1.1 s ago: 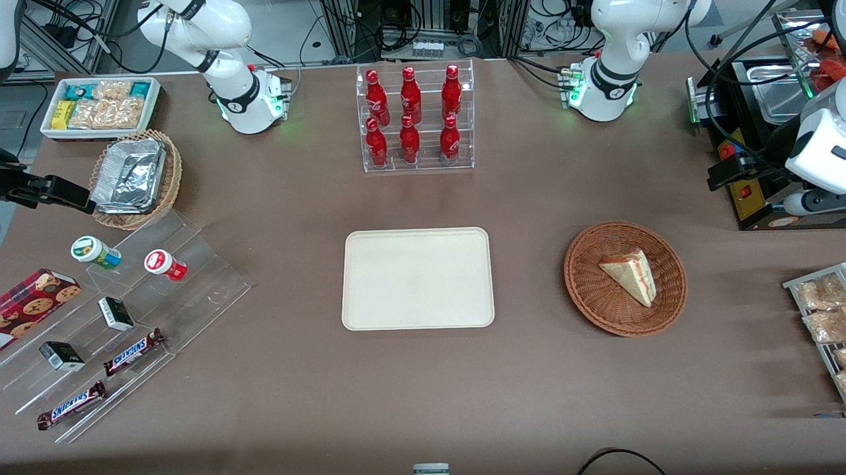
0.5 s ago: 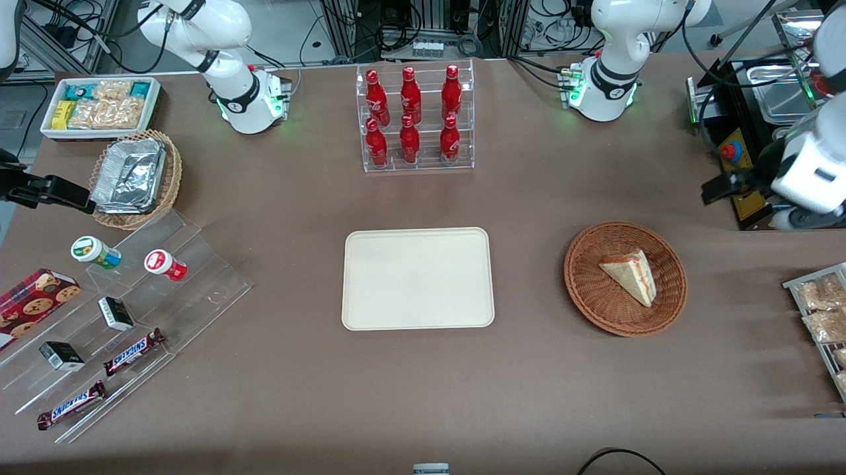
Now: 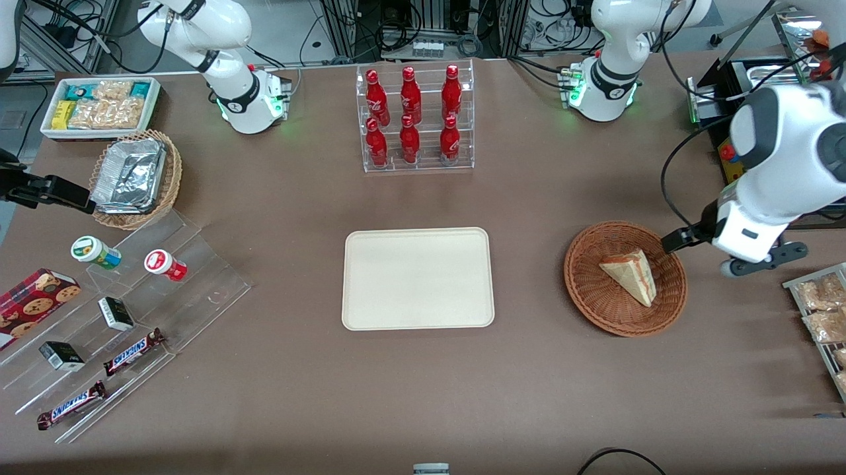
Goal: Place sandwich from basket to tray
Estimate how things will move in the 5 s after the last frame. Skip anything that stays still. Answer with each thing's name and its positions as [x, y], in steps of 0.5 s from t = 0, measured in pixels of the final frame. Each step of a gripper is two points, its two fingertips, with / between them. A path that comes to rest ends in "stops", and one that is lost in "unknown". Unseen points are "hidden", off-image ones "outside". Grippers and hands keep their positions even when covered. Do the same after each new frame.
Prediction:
triangular sandwich: [632, 276] [632, 276] [632, 276] [632, 276] [633, 276] [632, 274] [588, 267] [541, 268] [501, 272] [461, 277] [448, 279]
gripper: [670, 247]/[712, 234] [648, 262]/[682, 242] [628, 268]/[656, 246] [624, 267]/[649, 246] [630, 261]/[637, 254] [633, 257]/[637, 253] [585, 241]/[591, 237] [512, 238]/[518, 235] [454, 246]/[459, 245] [446, 252]/[452, 251] [455, 258]/[460, 258]

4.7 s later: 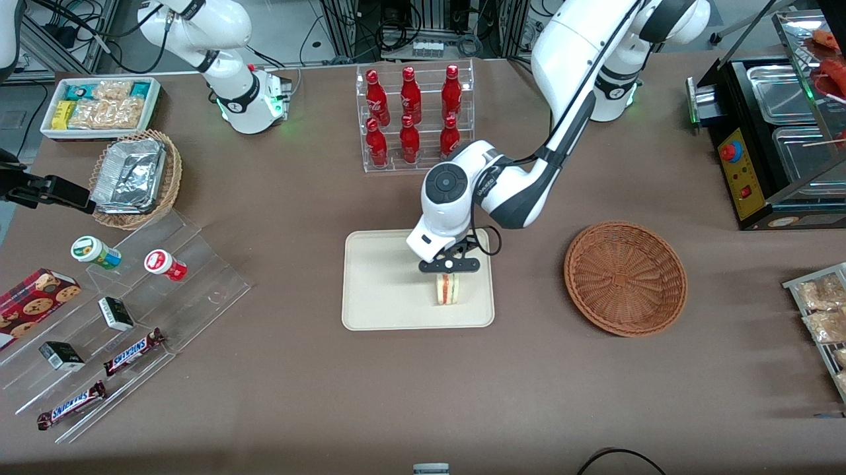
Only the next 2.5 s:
gripper: [449, 254]/[454, 254] [455, 258]/[460, 258] [443, 258]/[469, 257] [441, 269]/[479, 265] [498, 287]/[538, 277] [595, 290]/[638, 281]

